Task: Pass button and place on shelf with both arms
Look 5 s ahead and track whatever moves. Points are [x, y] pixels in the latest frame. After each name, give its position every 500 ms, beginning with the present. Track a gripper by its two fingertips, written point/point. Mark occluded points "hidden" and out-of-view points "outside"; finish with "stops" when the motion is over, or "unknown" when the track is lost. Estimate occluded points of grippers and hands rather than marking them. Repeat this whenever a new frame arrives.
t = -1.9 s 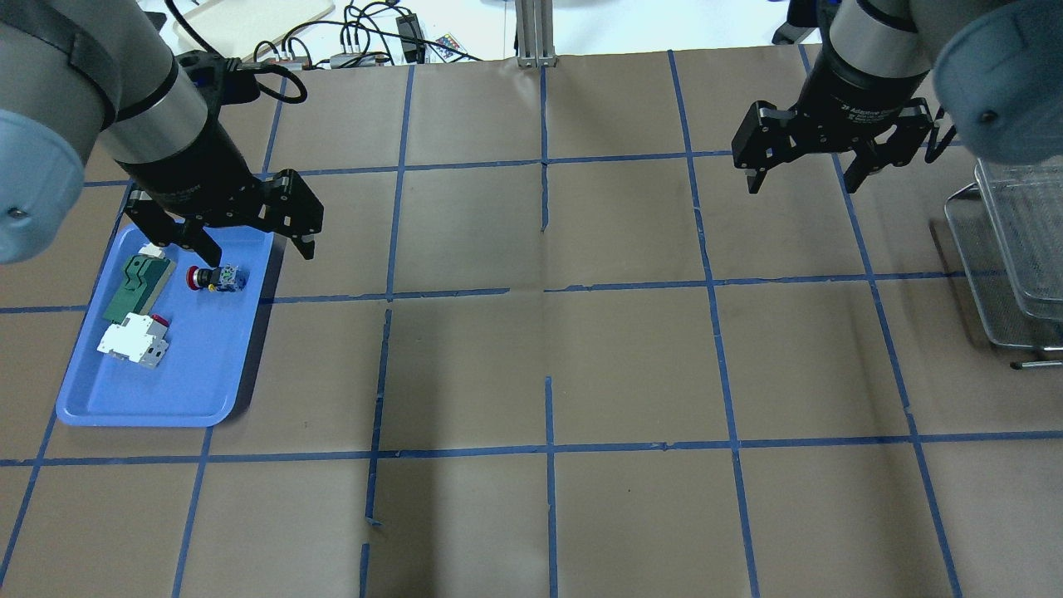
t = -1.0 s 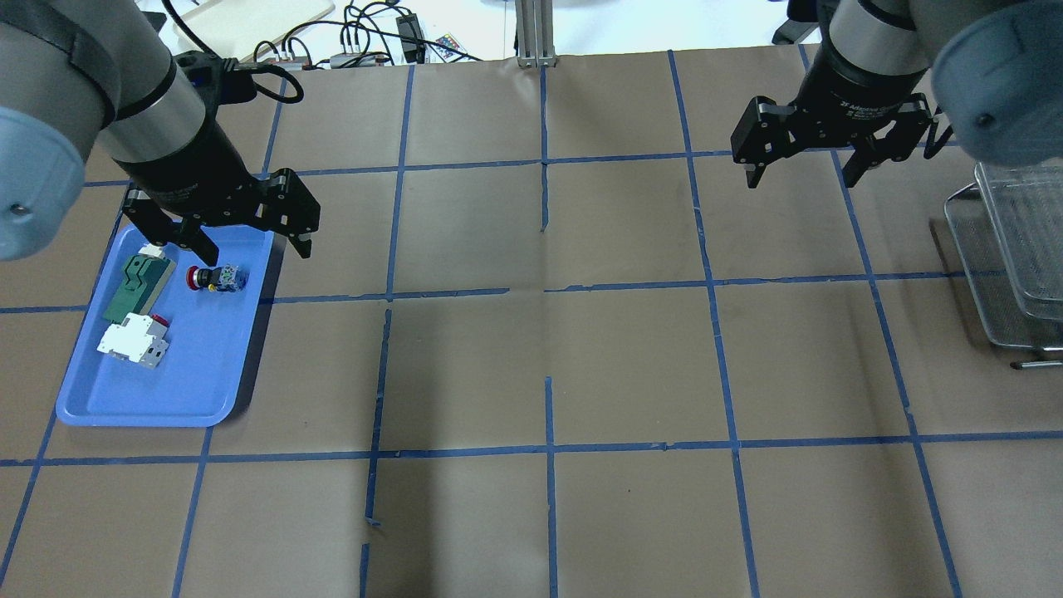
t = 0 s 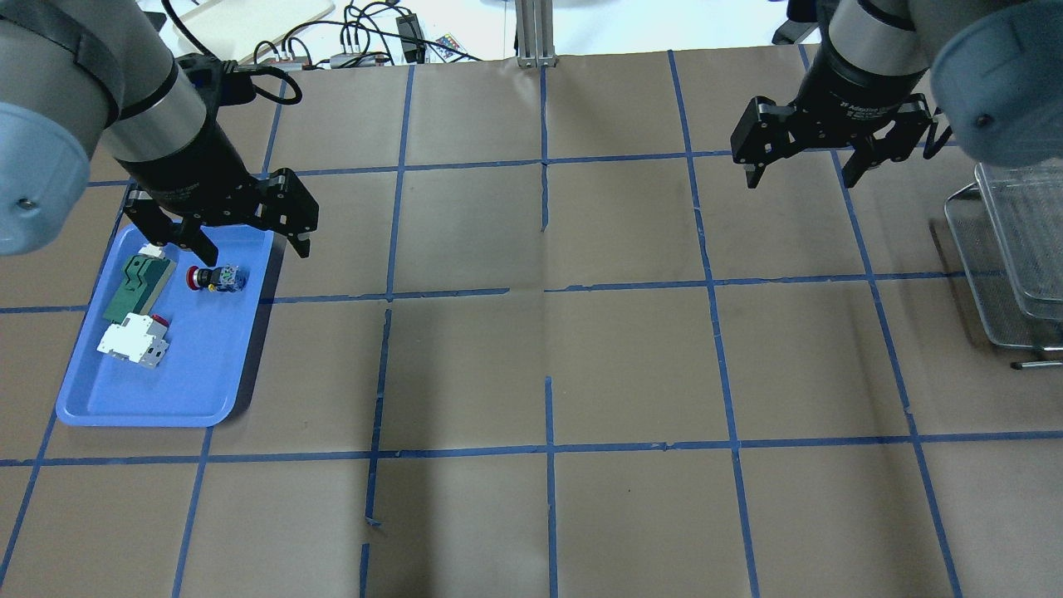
robot's left gripper: [219, 259]/[304, 251] [216, 258]/[300, 249] [213, 258]/[296, 249] [206, 258]/[289, 248] [205, 258]/[289, 248] [208, 258]/[291, 248] [207, 253]/[289, 239] [113, 248]/[188, 210] [65, 265]/[117, 210] [95, 276]/[119, 216] [139, 272]/[152, 216]

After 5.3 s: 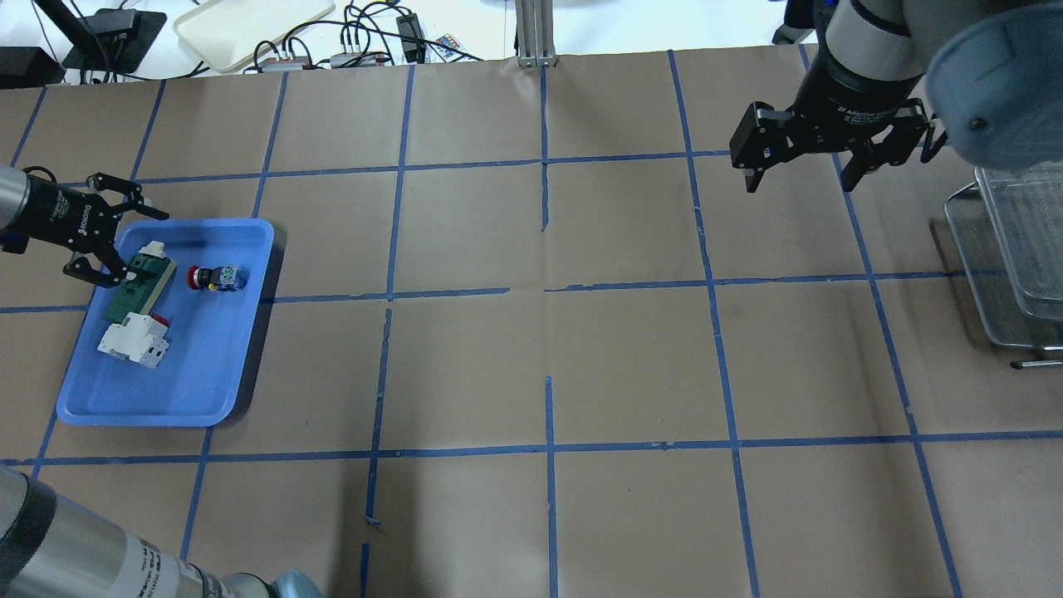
red-capped push button: [214, 279] [214, 279] [214, 279] [214, 279] [214, 279] [214, 279] [213, 271] [233, 244] [305, 210] [437, 194] [514, 175]
robot's left gripper: [154, 274]/[165, 220] [173, 285]/[184, 234] [182, 293]/[192, 242] [189, 302]/[200, 252] [193, 305]/[205, 259] [199, 299]/[206, 267] [199, 291]/[204, 269] [217, 261]/[222, 237] [298, 227]/[304, 201] [421, 215]/[427, 188] [503, 198]/[507, 169]
robot's right gripper: [754, 185]/[842, 184] [754, 185]/[842, 184] [755, 185]/[843, 184] [755, 185]/[843, 184] [755, 185]/[843, 184] [755, 185]/[843, 184] [756, 185]/[844, 184] [758, 184]/[846, 183] [762, 181]/[851, 177] [772, 168]/[865, 163] [764, 172]/[855, 167]

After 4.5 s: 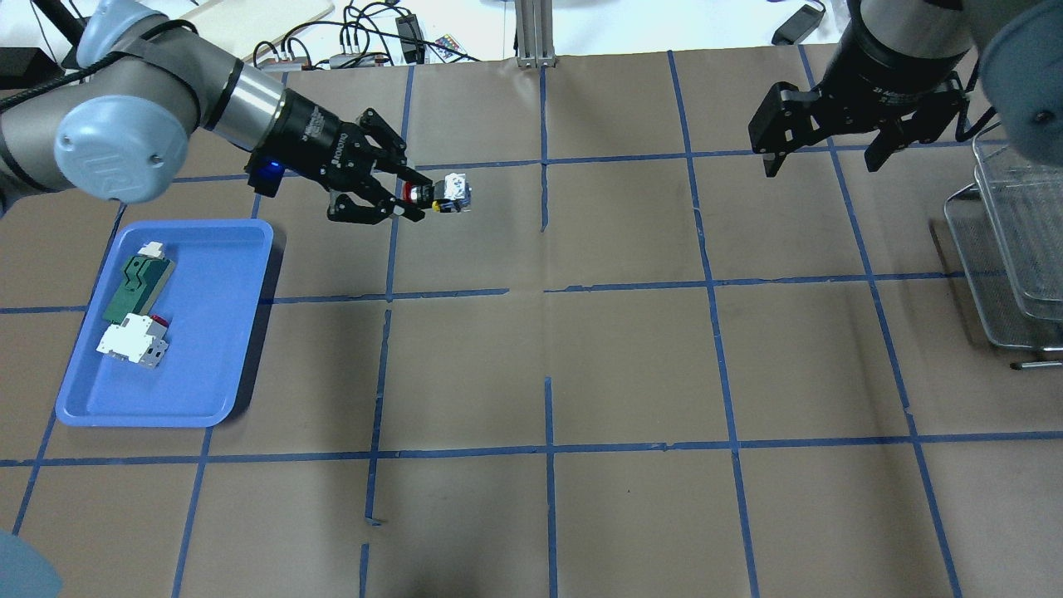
red-capped push button: [437, 194] [514, 175] [545, 173] [551, 172] stops
robot's left gripper: [421, 215]/[427, 188] [503, 198]/[507, 169] [532, 201]/[536, 171] [536, 198]/[539, 168] stops
robot's right gripper: [772, 168]/[865, 163] [764, 172]/[855, 167] [756, 194]/[832, 159] [725, 258]/[758, 192] [696, 258]/[692, 183] [616, 190]/[604, 119] [596, 203]/[590, 135] [583, 187]/[584, 117] [581, 208]/[584, 141] [578, 203]/[579, 157] [576, 191]/[577, 162]

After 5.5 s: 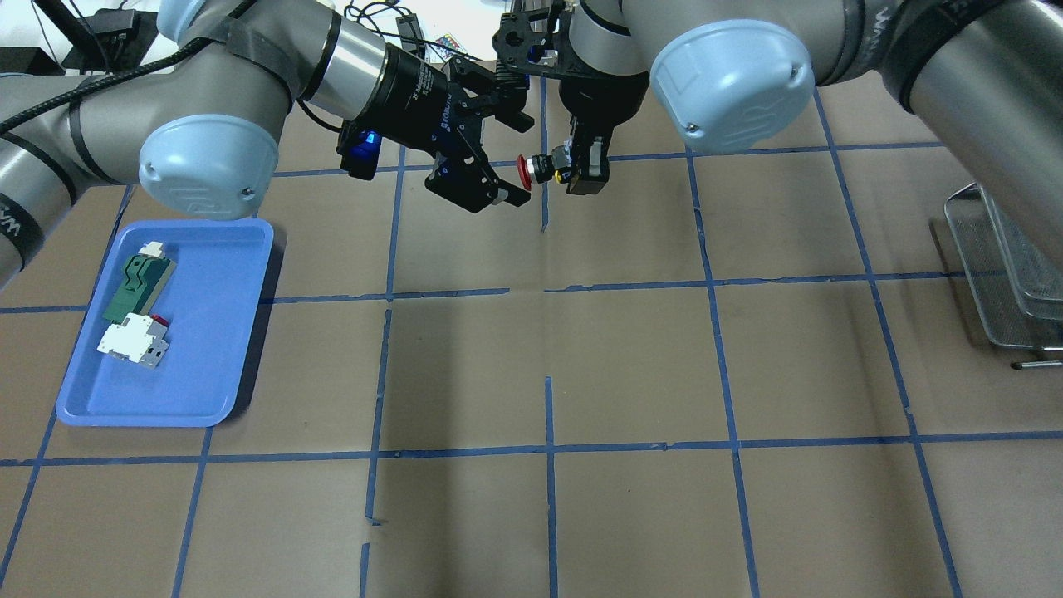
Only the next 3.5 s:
red-capped push button: [555, 168] [654, 130] [882, 105] hidden hidden hidden hidden hidden
robot's left gripper: [527, 197]/[530, 133] [433, 192]/[444, 122] [271, 218]/[324, 169] [196, 228]/[275, 193] [190, 246]/[276, 229] [209, 251]/[294, 241] [215, 264]/[298, 256] [210, 262]/[294, 254]
robot's right gripper: [577, 191]/[578, 162] [658, 159]/[659, 131] [929, 128]/[930, 101] outside outside outside outside [866, 161]/[916, 111]

